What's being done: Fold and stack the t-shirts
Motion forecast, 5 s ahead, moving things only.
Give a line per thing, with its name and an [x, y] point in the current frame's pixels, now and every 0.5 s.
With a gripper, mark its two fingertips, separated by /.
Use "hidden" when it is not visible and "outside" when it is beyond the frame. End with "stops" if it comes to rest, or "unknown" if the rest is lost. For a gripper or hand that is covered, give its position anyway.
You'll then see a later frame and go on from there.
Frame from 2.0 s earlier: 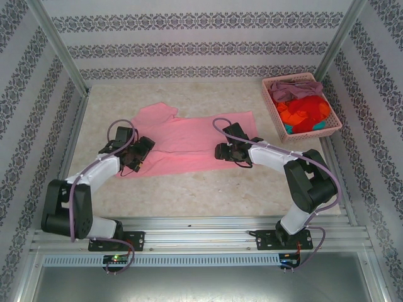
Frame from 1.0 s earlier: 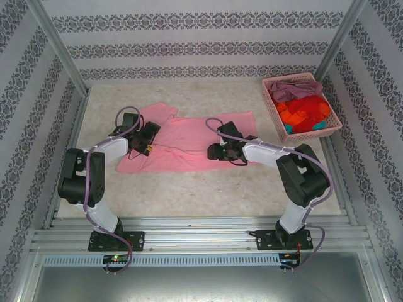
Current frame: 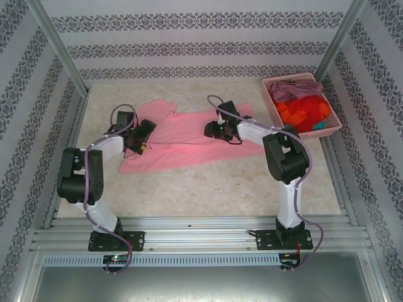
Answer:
pink t-shirt: [188, 136] [188, 139] [193, 144] stops
robot's left gripper: [145, 145]/[153, 128] [143, 155]/[153, 140] [132, 131]/[146, 115] [139, 114]/[148, 107] [143, 113]/[151, 109] [146, 116]/[150, 115] stops
robot's right gripper: [207, 133]/[216, 135] [217, 140]/[226, 143] [220, 143]/[230, 146] [218, 133]/[228, 136] [219, 136]/[229, 139] [219, 138]/[230, 141] [233, 126]/[243, 130] [254, 115]/[261, 118] [256, 116]/[262, 118] [258, 118]/[260, 120] [261, 118]/[261, 118]

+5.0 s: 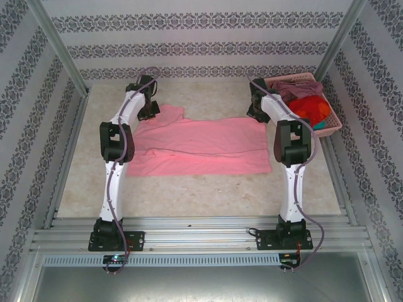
pink t-shirt: [193, 144] [196, 145] [197, 150] [198, 155] [198, 158] [198, 157] [195, 160] stops
robot's left gripper: [149, 118]/[149, 118] [145, 107]/[145, 107] [139, 124]/[139, 124] [135, 136]/[135, 136] [134, 145]/[134, 145] [132, 143]/[132, 143] [131, 147]/[131, 147] [132, 145]/[132, 145] [131, 160]/[131, 160] [130, 168]/[130, 168] [123, 163]/[139, 155]
robot's right gripper: [261, 118]/[261, 118] [266, 116]/[266, 116] [268, 123]/[268, 123] [269, 131]/[269, 131] [267, 137]/[267, 137] [265, 135]/[265, 135] [263, 150]/[263, 150] [260, 143]/[260, 143] [259, 147]/[259, 147] [256, 156]/[256, 156] [235, 144]/[248, 146]

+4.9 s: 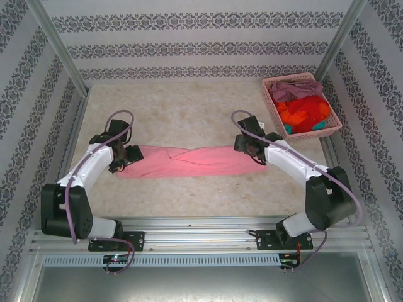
pink t-shirt: [192, 162] [192, 162] [190, 152] [185, 148] [180, 146] [179, 145] [179, 145] [190, 140] [206, 138] [207, 139] [208, 142]
robot's left gripper: [121, 166]/[137, 159] [137, 167]/[145, 162] [139, 140]/[147, 136] [141, 109]/[156, 102] [136, 102]/[154, 93] [130, 136]/[149, 125] [131, 147]/[150, 136] [136, 147]/[154, 136] [147, 144]/[165, 135] [169, 144]/[187, 138] [200, 158]/[216, 156]
robot's right gripper: [241, 144]/[255, 147] [218, 160]/[227, 161] [214, 160]/[223, 161] [178, 165]/[186, 165] [182, 129]/[194, 128] [170, 116]/[179, 117] [170, 119]/[170, 120] [190, 112]/[190, 112] [219, 113]/[219, 113] [223, 110]/[236, 117] [239, 116]/[258, 122]

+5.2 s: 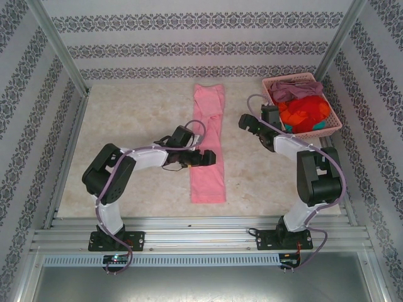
pink t-shirt: [208, 144] [205, 149] [205, 149] [205, 149] [205, 150] [206, 143] [206, 135] [206, 131] [206, 129] stops
robot's left gripper: [198, 163]/[214, 162] [182, 149]/[197, 144] [150, 146]/[165, 137] [150, 146]/[165, 138] [150, 147]/[165, 139] [149, 146]/[165, 139] [145, 141]/[163, 146] [152, 142]/[167, 154] [154, 142]/[169, 155] stops
robot's right gripper: [244, 120]/[261, 127] [214, 132]/[233, 122] [198, 200]/[200, 178] [205, 211]/[204, 196] [205, 202]/[205, 202] [205, 191]/[205, 191] [206, 153]/[206, 153] [206, 138]/[206, 137] [205, 133]/[205, 132] stops

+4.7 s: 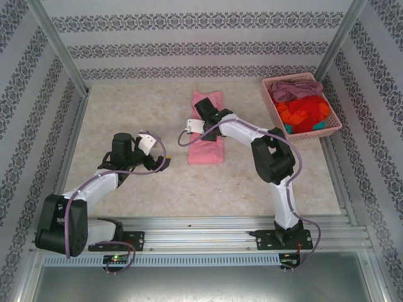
robot's left gripper: [155, 142]/[170, 156] [155, 142]/[170, 156] [158, 144]/[172, 159] [162, 144]/[176, 160] [172, 134]/[188, 136] [191, 142]/[200, 141] [190, 150]/[198, 149] [162, 141]/[172, 138] [143, 140]/[157, 138] stops
robot's right gripper: [207, 131]/[207, 131] [205, 128]/[206, 128] [205, 127]/[212, 112] [207, 120]/[219, 113] [217, 120]/[227, 121] [212, 126]/[216, 127] [210, 125]/[220, 126] [202, 153]/[210, 137] [198, 162]/[198, 150] [201, 162]/[201, 151] [202, 160]/[202, 160]

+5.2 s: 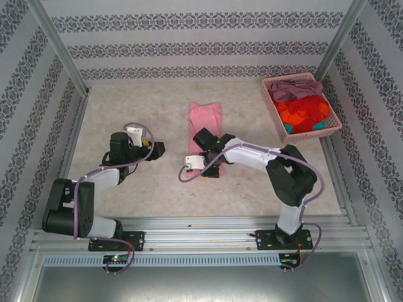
pink t-shirt: [206, 140] [208, 145] [207, 143] [207, 141] [205, 135] [205, 132] [202, 128] [201, 126] [201, 126] [199, 126] [197, 126]
robot's left gripper: [151, 142]/[164, 144] [174, 133]/[181, 129] [187, 129]/[192, 126] [190, 131]/[190, 130] [189, 132]/[189, 132] [186, 132]/[186, 132] [186, 132]/[186, 132] [186, 132]/[186, 132] [186, 132]/[186, 132] [182, 134]/[183, 133] [172, 139]/[177, 133]
robot's right gripper: [204, 172]/[204, 172] [208, 175]/[208, 174] [205, 170]/[205, 170] [206, 167]/[206, 167] [205, 147]/[205, 147] [203, 125]/[203, 125] [199, 114]/[199, 114] [197, 108]/[197, 108] [197, 111]/[197, 111] [196, 114]/[201, 100] [204, 103]/[219, 97]

